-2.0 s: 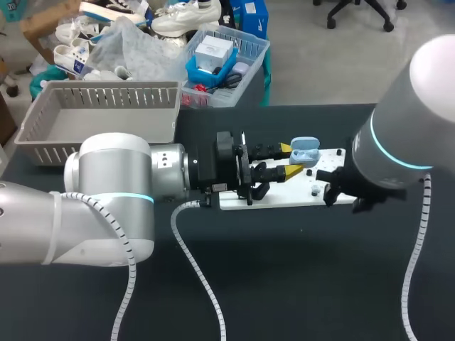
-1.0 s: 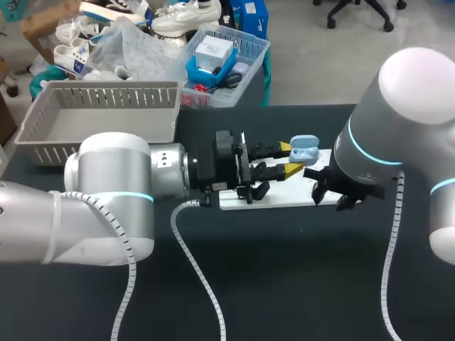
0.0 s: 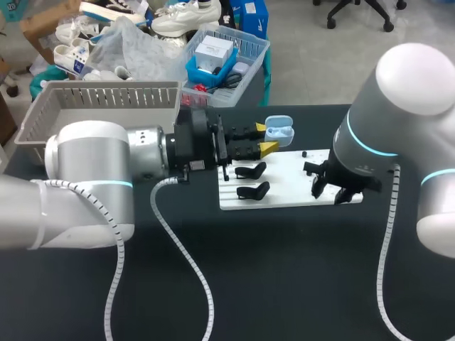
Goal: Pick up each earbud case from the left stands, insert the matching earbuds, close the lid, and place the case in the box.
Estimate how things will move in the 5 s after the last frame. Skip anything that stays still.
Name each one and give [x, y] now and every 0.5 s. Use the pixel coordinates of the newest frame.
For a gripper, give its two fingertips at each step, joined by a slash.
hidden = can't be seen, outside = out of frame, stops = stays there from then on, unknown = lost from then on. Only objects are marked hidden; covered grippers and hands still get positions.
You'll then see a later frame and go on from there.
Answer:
light blue earbud: hidden [316, 188] [316, 188] [316, 188] [317, 188] [318, 186] hidden hidden hidden hidden [302, 137]
robot's right gripper: [320, 196]/[336, 201] [312, 194]/[328, 199] [309, 192]/[324, 197] [312, 193]/[322, 196] [314, 194]/[320, 196] [313, 192]/[320, 194] [317, 196]/[323, 198] [327, 216]/[334, 216] [328, 218]/[335, 216] [326, 188]/[332, 184] [316, 148]/[321, 145]

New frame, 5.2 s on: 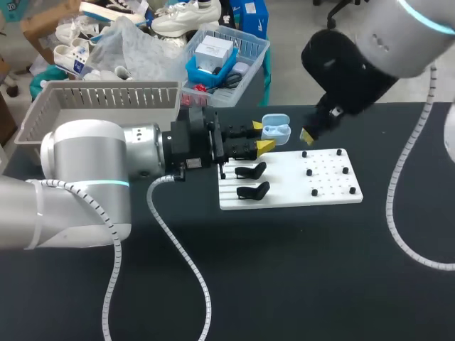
light blue earbud: [302, 137] [288, 128] [277, 127] [273, 128] [271, 130] stops
robot's right gripper: [309, 138]/[314, 135] [293, 131]/[298, 127] [282, 126]/[287, 123] [278, 125]/[283, 122] [276, 128]/[280, 124] [275, 128]/[279, 125] stops

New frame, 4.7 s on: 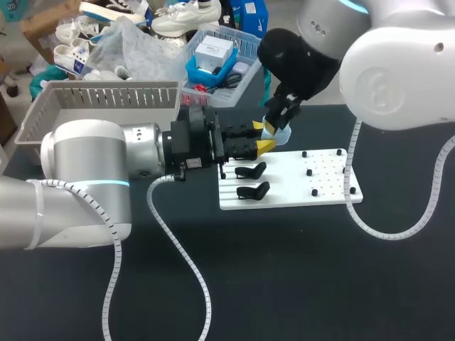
light blue earbud case: [276, 129] [276, 129] [276, 129] [276, 130] [276, 131] [277, 132] [274, 132] [260, 124] [234, 115] [209, 110] [184, 105]
robot's left gripper: [272, 131]/[274, 142] [272, 131]/[274, 142] [272, 131]/[274, 142] [272, 131]/[274, 142] [272, 131]/[274, 142] [272, 131]/[274, 142] [272, 131]/[274, 142] [258, 121]/[261, 132] [224, 112]/[227, 122] [191, 108]/[195, 117] [173, 105]/[177, 113]
robot's right gripper: [272, 130]/[279, 125] [272, 126]/[279, 122] [275, 112]/[283, 107] [278, 105]/[287, 100] [275, 111]/[285, 106] [274, 116]/[284, 111] [281, 113]/[292, 108] [300, 129]/[313, 123] [313, 147]/[325, 140] [328, 158]/[338, 151] [337, 167]/[347, 159]

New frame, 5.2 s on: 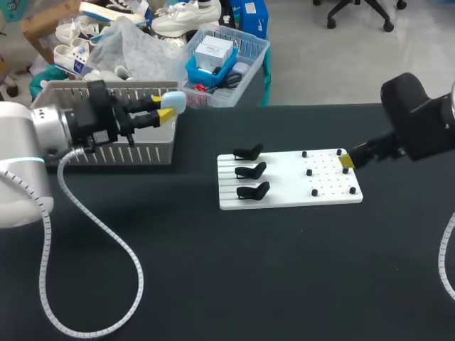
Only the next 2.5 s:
light blue earbud case: [173, 103] [159, 99] [153, 101] [148, 107] [148, 120] [150, 138]
robot's left gripper: [170, 103]/[174, 111] [153, 101]/[157, 108] [149, 102]/[154, 108] [142, 112]/[147, 117] [139, 106]/[148, 117] [136, 102]/[152, 121]
robot's right gripper: [344, 162]/[355, 155] [357, 162]/[374, 151] [352, 165]/[378, 148] stops

